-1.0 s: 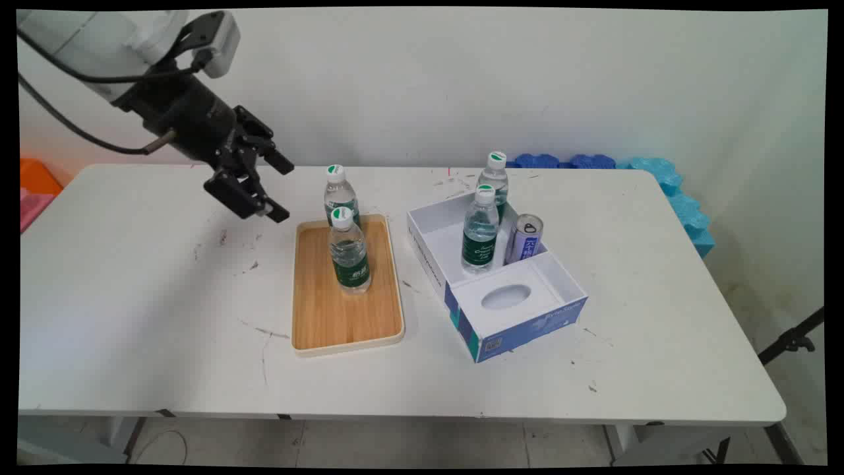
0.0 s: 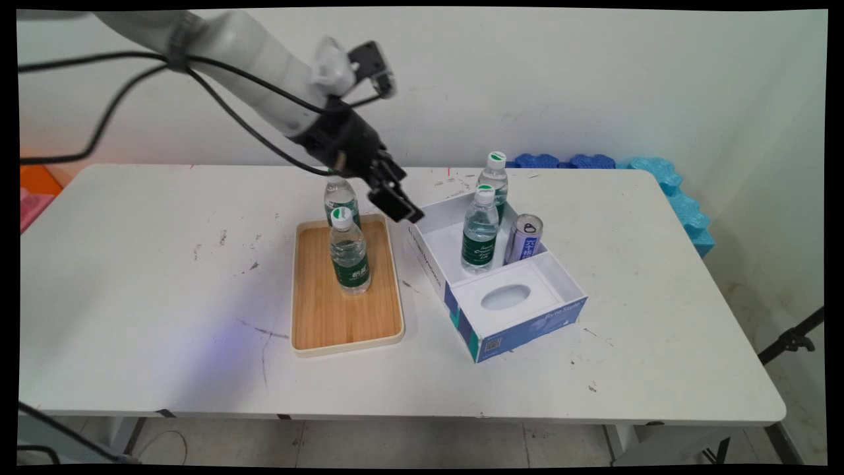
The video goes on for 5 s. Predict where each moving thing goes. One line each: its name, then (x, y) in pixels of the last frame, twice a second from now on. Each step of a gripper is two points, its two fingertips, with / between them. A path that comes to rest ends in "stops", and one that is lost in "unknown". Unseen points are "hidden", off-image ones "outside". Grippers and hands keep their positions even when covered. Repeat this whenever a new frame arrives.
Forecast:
clear water bottle with green label: (480, 231) (480, 231) (480, 231) (481, 231) (483, 231) (485, 220) (479, 197) (451, 202) (413, 219) (375, 238) (342, 246)
black robot gripper: (419, 218)/(402, 175) (458, 233)/(438, 192) (479, 242)/(462, 203) (490, 242)/(475, 209) (497, 236)/(483, 213) (501, 224)/(486, 203) (494, 202)/(483, 181) (464, 211)/(459, 184) (421, 229)/(422, 201) (380, 248)/(383, 218) (347, 257)/(351, 225)

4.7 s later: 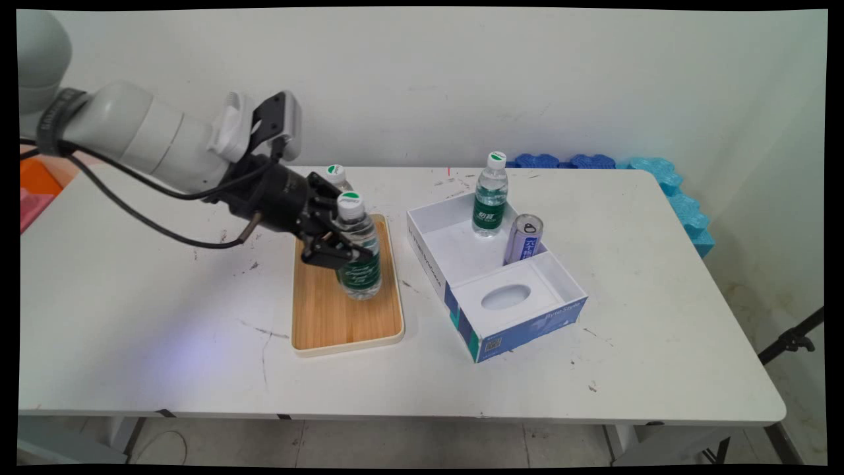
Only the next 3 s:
clear water bottle with green label: (357, 247) (328, 246) (301, 243) (290, 228) (291, 214) (297, 215) (303, 216)
black robot gripper: (361, 257)/(365, 226) (334, 257)/(338, 225) (308, 254)/(312, 222) (296, 236)/(300, 208) (299, 222)/(300, 197) (306, 224)/(306, 199) (313, 226)/(311, 201)

